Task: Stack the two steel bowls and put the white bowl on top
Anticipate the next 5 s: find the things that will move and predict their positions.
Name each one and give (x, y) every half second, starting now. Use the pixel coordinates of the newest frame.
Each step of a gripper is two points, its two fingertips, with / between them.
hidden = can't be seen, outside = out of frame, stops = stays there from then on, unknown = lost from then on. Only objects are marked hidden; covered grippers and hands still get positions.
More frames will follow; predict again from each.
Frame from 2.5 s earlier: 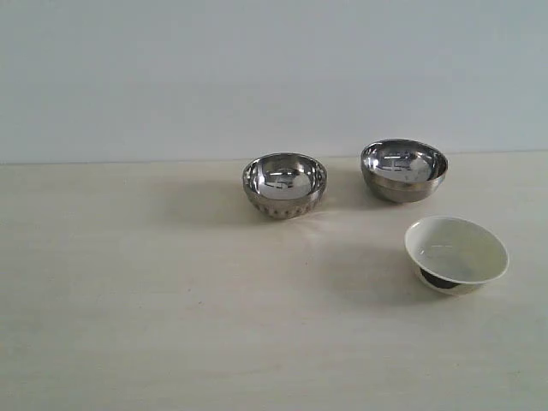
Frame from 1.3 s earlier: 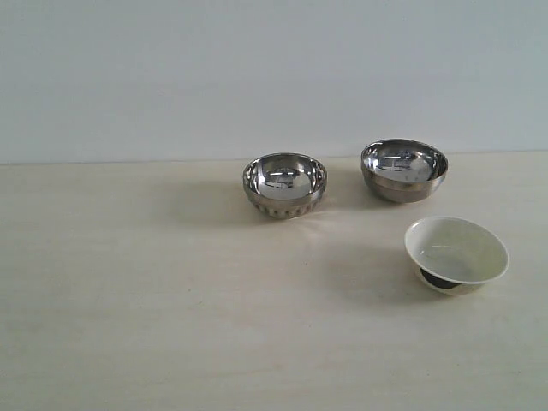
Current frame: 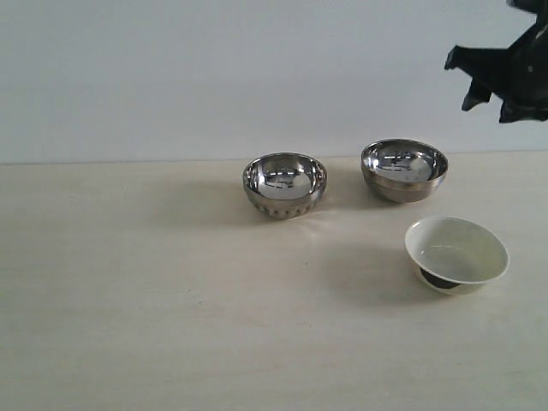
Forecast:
smooth steel bowl: (404, 170) (404, 170) (404, 170) (418, 132) (432, 94) (444, 108) (402, 191) (299, 252) (283, 257) (284, 260) (288, 269)
robot's right gripper: (465, 106)/(501, 118) (437, 161)/(466, 173) (421, 176)/(447, 188) (433, 187)/(433, 188) (468, 109)/(469, 109) (496, 117)/(497, 118) (448, 190)/(449, 190) (344, 247)/(345, 248) (326, 252)/(327, 252) (328, 260)/(329, 260) (333, 271)/(334, 272)

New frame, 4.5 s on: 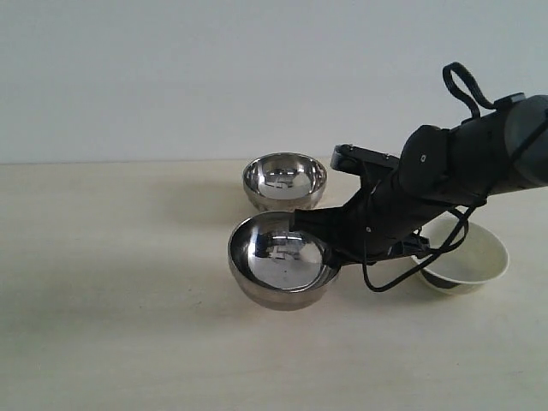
smooth steel bowl: (284, 260) (288, 269) (288, 274) stops
dimpled steel bowl: (284, 185) (284, 185) (284, 185) (284, 185) (284, 185) (284, 185) (284, 185) (284, 185) (290, 187) (289, 127) (307, 205)
robot's right gripper: (328, 260)/(329, 260) (333, 271)/(334, 272) (318, 269)/(349, 275) (314, 235)/(348, 242) (337, 177)/(372, 185) (302, 158)/(332, 166) (314, 165)/(341, 173) (312, 186)/(338, 194) (324, 189)/(325, 190) (326, 130)/(328, 130) (348, 201)/(350, 201)

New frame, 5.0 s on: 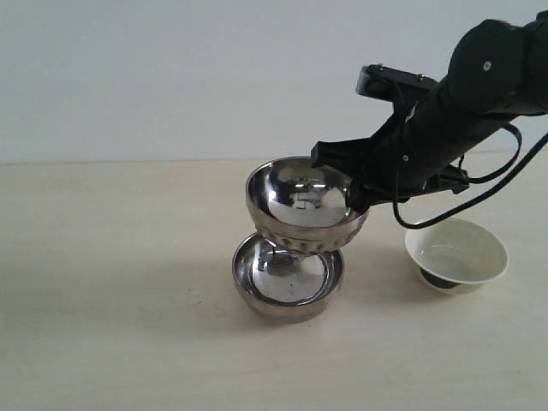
dimpled steel bowl: (307, 205) (293, 216) (289, 239) (287, 252) (287, 261) stops
robot's right gripper: (348, 201)/(350, 201) (337, 204)/(338, 205) (329, 229)/(330, 230) (328, 241)/(329, 241) (310, 242)/(348, 245) (337, 211)/(353, 212) (435, 201)/(447, 201) (493, 204)/(522, 206) (484, 234)/(511, 236) (497, 245)/(524, 248) (491, 265)/(509, 267)

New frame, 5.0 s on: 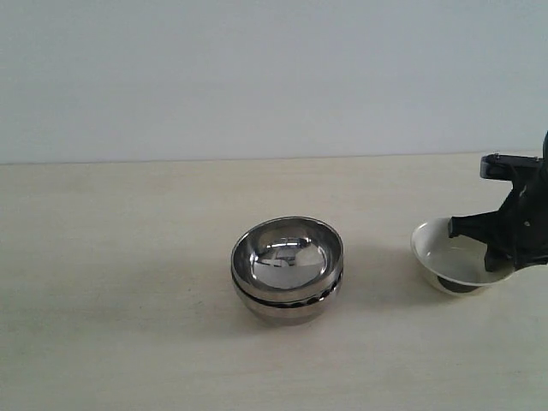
white ceramic bowl: (463, 256) (423, 229) (384, 201) (337, 194) (297, 216) (288, 234) (286, 245) (285, 252) (283, 259) (288, 260) (288, 260)
robot's right gripper: (491, 265)/(509, 267) (477, 253)/(477, 253) (471, 192)/(471, 192) (352, 189)/(352, 189) (336, 225)/(336, 225) (311, 239)/(311, 239) (322, 243)/(322, 243) (307, 241)/(337, 244) (324, 242)/(324, 242) (324, 252)/(352, 251) (347, 228)/(348, 228)

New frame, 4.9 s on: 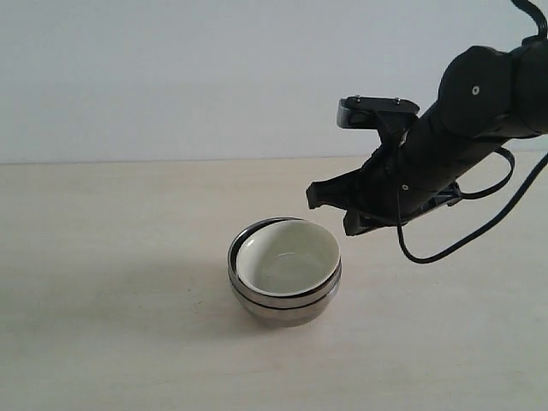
robot's right gripper: (347, 228)/(348, 228) (348, 242)/(349, 242) (364, 209)/(364, 209) (469, 243)/(470, 243) (524, 252)/(525, 252) outside outside outside outside outside outside

